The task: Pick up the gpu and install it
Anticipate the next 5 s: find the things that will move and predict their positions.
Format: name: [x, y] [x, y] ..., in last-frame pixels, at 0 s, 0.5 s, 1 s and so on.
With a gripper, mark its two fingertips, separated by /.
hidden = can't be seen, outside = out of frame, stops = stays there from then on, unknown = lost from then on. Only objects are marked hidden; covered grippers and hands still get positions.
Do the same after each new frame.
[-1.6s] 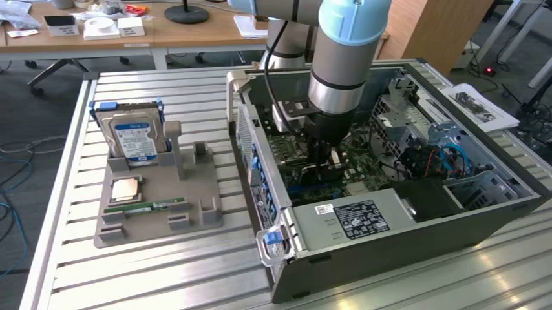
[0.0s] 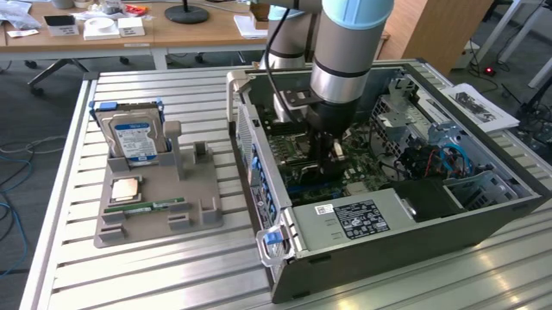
gripper: [313, 160]/[321, 177] [314, 156]/[322, 174] [315, 153]/[323, 171] [316, 149]/[324, 167] [318, 145]/[326, 162] [318, 141]/[327, 159] stops

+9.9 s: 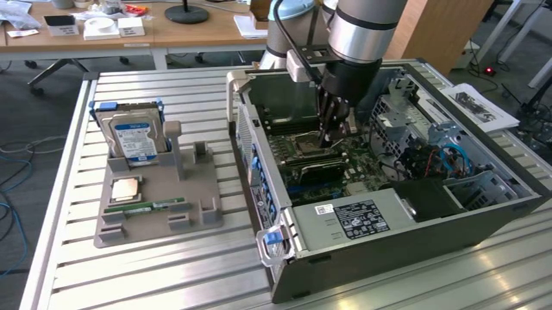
gripper: [324, 145]/[324, 146] [324, 145]/[324, 146] [322, 144]/[322, 144] [319, 145]/[320, 145] [316, 148]/[316, 148] [315, 151]/[315, 151] [315, 152]/[315, 152] [313, 153]/[313, 153] [312, 155]/[312, 155] stops

